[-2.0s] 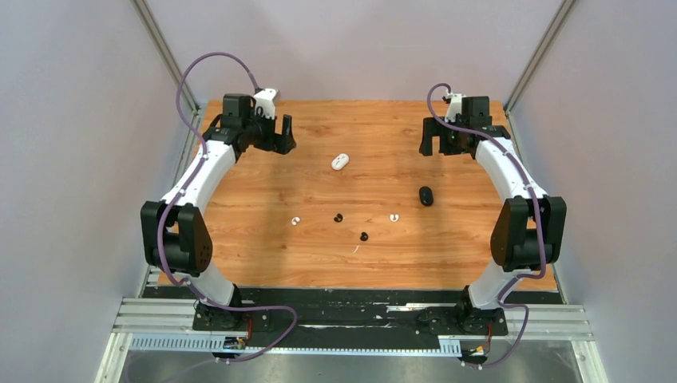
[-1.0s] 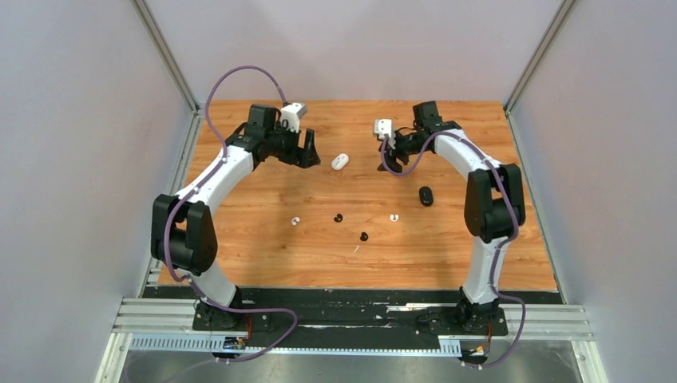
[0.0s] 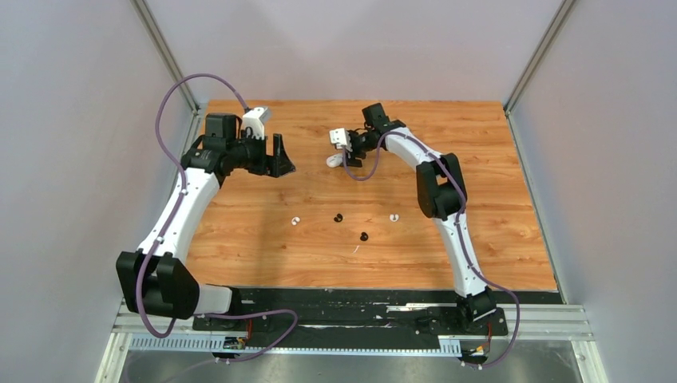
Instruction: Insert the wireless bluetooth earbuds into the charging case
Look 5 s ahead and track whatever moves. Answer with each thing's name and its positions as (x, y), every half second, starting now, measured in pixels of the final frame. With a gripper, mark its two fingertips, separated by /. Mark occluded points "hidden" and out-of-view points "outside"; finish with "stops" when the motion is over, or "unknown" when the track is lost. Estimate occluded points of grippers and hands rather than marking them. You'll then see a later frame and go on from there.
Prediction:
white charging case: (335, 160) (334, 161) (334, 163) (337, 168) (344, 172) (345, 170) (346, 172) (347, 173) (351, 171) (349, 156) (341, 159)
robot's left gripper: (274, 164)/(295, 168) (274, 165)/(295, 169) (278, 164)/(298, 167) (286, 160)/(302, 177) (315, 174)/(312, 203) (341, 166)/(338, 191) (344, 164)/(344, 175) (348, 168)/(348, 179) (347, 168)/(347, 176) (343, 152)/(343, 159) (339, 158)/(340, 164)
robot's right gripper: (342, 166)/(338, 149) (338, 167)/(336, 151) (341, 171)/(339, 157) (346, 181)/(347, 173) (350, 179)/(351, 176) (353, 175)/(353, 172) (353, 175)/(353, 172) (354, 175)/(354, 174) (360, 168)/(360, 164) (362, 164)/(361, 143) (344, 163)/(344, 149)

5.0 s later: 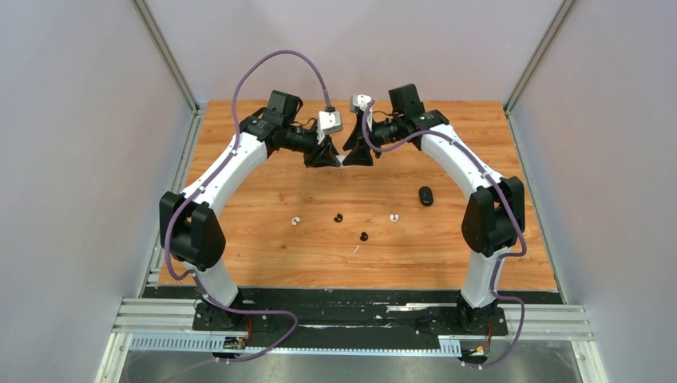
white charging case: (341, 160) (340, 158) (340, 152) (342, 128) (333, 132) (332, 133) (331, 133) (330, 134) (331, 134) (332, 137) (333, 142)
robot's left gripper: (339, 158)/(340, 164) (338, 157)/(339, 163) (330, 144)/(337, 162) (322, 139)/(325, 154) (326, 136)/(327, 147) (328, 134)/(329, 143) (330, 137)/(330, 142) (330, 136)/(330, 140) (332, 139)/(332, 144) (332, 146)/(332, 150) (332, 147)/(332, 152)
robot's right gripper: (344, 162)/(344, 149) (344, 165)/(345, 155) (345, 161)/(345, 157) (348, 134)/(348, 129) (340, 138)/(340, 133) (337, 142)/(337, 137) (337, 141)/(338, 134) (338, 135)/(340, 127) (337, 134)/(341, 122) (336, 127)/(342, 117) (340, 136)/(343, 119)

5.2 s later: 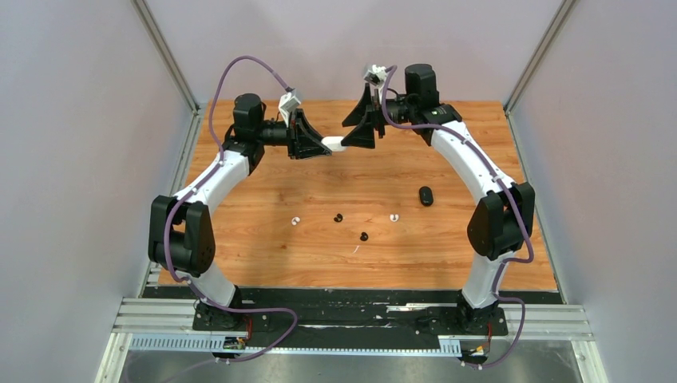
robot's left gripper: (332, 147)/(332, 152) (332, 149)/(332, 153) (332, 148)/(332, 153) (331, 149)/(331, 154) (331, 152)/(331, 157) (333, 148)/(333, 153) (333, 144)/(334, 148) (333, 144)/(334, 148) (333, 143)/(334, 148) (330, 141)/(334, 150) (316, 125)/(323, 136)
robot's right gripper: (342, 142)/(343, 125) (340, 144)/(341, 128) (338, 144)/(340, 132) (338, 143)/(340, 132) (338, 139)/(341, 129) (339, 138)/(341, 131) (341, 136)/(342, 130) (344, 137)/(346, 132) (346, 138)/(346, 136) stops

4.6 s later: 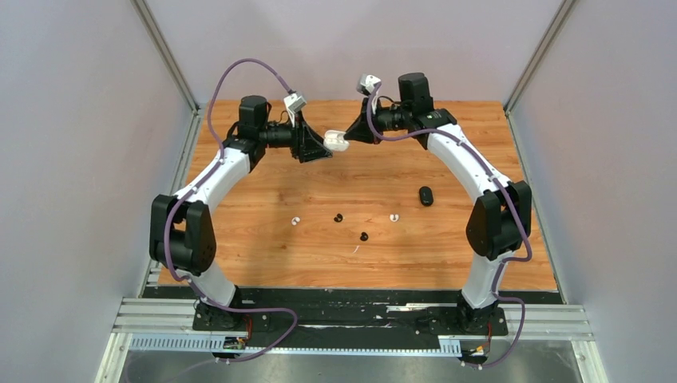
white charging case: (335, 141) (337, 145) (333, 151) (330, 155) (330, 156) (329, 158) stops
robot's left gripper: (327, 144)/(332, 154) (316, 119)/(323, 129) (322, 137)/(329, 145) (325, 143)/(330, 149) (329, 148)/(331, 151) stops
robot's right gripper: (345, 136)/(345, 135) (342, 144)/(343, 142) (338, 145)/(339, 143) (336, 146)/(336, 144) (336, 147)/(336, 145) (334, 149)/(335, 148) stops

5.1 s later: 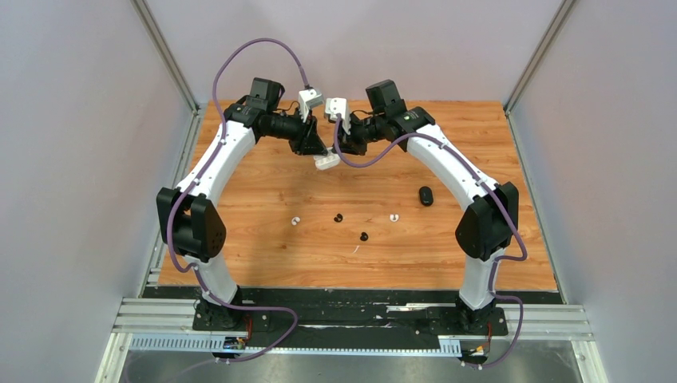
white charging case: (326, 160) (326, 159) (325, 158) (320, 154) (311, 164) stops
robot's left gripper: (326, 149)/(328, 153) (326, 149)/(328, 153) (327, 150)/(328, 152) (320, 143)/(321, 145) (312, 155)/(313, 158) stops
robot's right gripper: (333, 151)/(333, 150) (332, 150)/(333, 149) (332, 152)/(333, 145) (339, 132)/(343, 118) (387, 178)/(393, 171) (401, 226)/(401, 217) (398, 224)/(397, 213) (396, 225)/(394, 215) (395, 220)/(394, 213) (391, 209)/(392, 204) (392, 202)/(393, 198)

